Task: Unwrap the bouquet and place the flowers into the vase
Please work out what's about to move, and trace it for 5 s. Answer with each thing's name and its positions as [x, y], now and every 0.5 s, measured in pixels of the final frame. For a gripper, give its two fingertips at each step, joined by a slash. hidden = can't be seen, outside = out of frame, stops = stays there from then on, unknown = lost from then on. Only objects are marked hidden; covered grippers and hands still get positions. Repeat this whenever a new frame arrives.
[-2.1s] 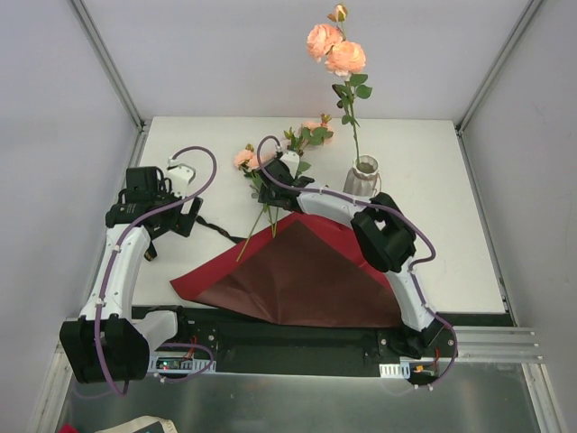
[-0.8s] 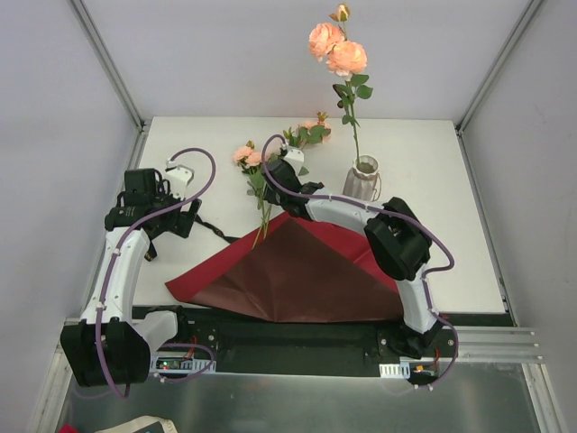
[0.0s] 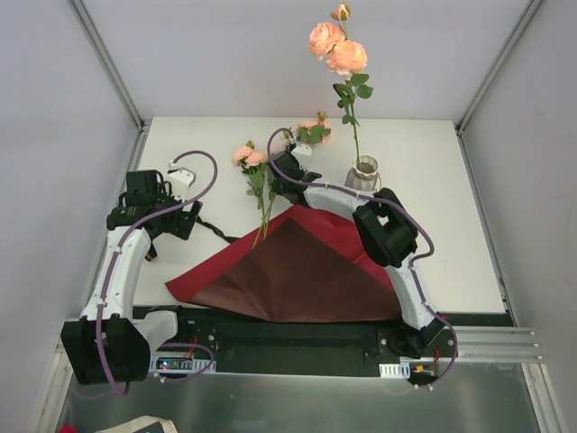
long peach rose stem: [296, 162] [297, 161] [289, 150] [281, 138] [294, 100] [307, 60] [348, 45] [402, 47] [402, 52] [397, 62] [389, 74]
red and brown wrapping paper: [298, 270] [298, 270] [303, 272] [308, 274] stops
robot's left gripper: [159, 212]/[190, 227] [159, 211]/[190, 226] [160, 213]/[190, 228] [160, 213]/[190, 228] [155, 213]/[187, 227] [141, 208]/[175, 215] [143, 205]/[177, 213] stops
robot's right gripper: [279, 184]/[287, 186] [279, 183]/[286, 185] [280, 187]/[281, 188] [269, 173]/[270, 173] [238, 148]/[239, 148] [258, 85]/[259, 84] [365, 64]/[366, 64] [395, 72]/[396, 72] [392, 74]/[392, 74] [382, 105]/[383, 105] [358, 130]/[376, 131]

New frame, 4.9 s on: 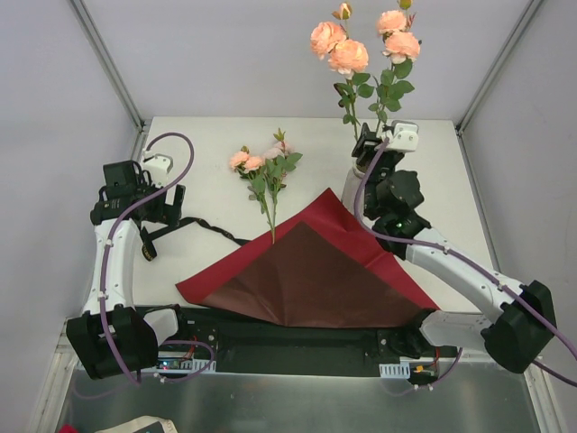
pale pink rose stem: [280, 177] [280, 177] [280, 177] [280, 177] [281, 177] [281, 175] [281, 170] [248, 106] [284, 48] [354, 43] [401, 56]
robot's right gripper: [365, 123]/[383, 125] [286, 160]/[305, 155] [269, 204]/[286, 199] [273, 207]/[287, 205] [274, 206]/[285, 204] [272, 208]/[281, 206] [281, 205]/[281, 204] [259, 154]/[260, 154] [265, 87]/[266, 86] [375, 83]/[377, 83] [388, 88]/[389, 88]

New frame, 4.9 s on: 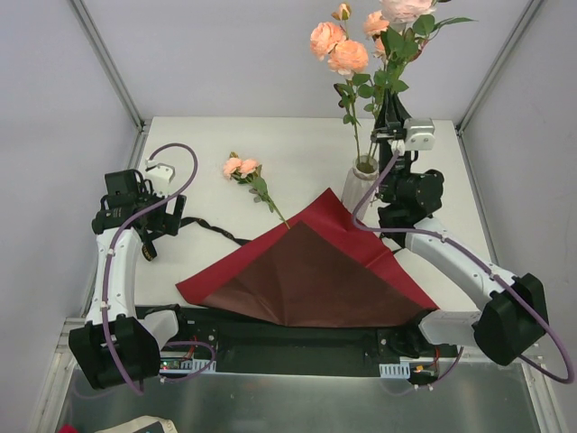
pale pink rose stem: [403, 52] [388, 83] [390, 106] [394, 122] stops
short peach rose stem: [252, 183] [252, 183] [252, 183] [252, 183] [252, 183] [252, 183] [251, 184] [243, 175] [244, 110] [296, 60] [353, 64]
robot's right gripper: [390, 87]/[391, 87] [373, 100]/[386, 100] [319, 120]/[353, 111] [250, 194]/[264, 178] [263, 197]/[277, 186] [268, 210]/[278, 202] [267, 207]/[274, 201] [269, 204]/[269, 204] [257, 130]/[258, 130] [319, 78]/[319, 78] [378, 88]/[379, 88]

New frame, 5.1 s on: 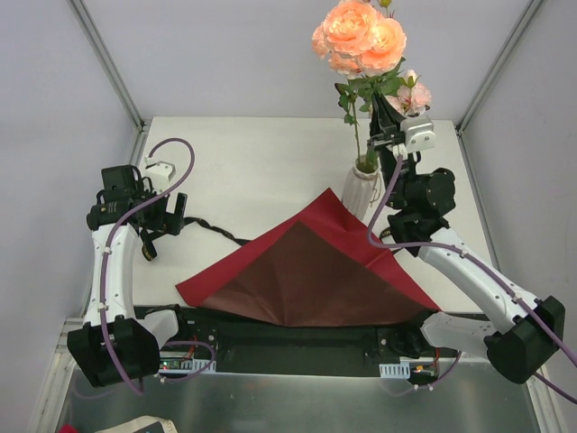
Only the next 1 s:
short peach rose stem: [365, 65] [354, 89] [343, 112]
robot's right gripper: [377, 92]/[377, 91] [356, 108]/[378, 103] [367, 141]/[405, 139]

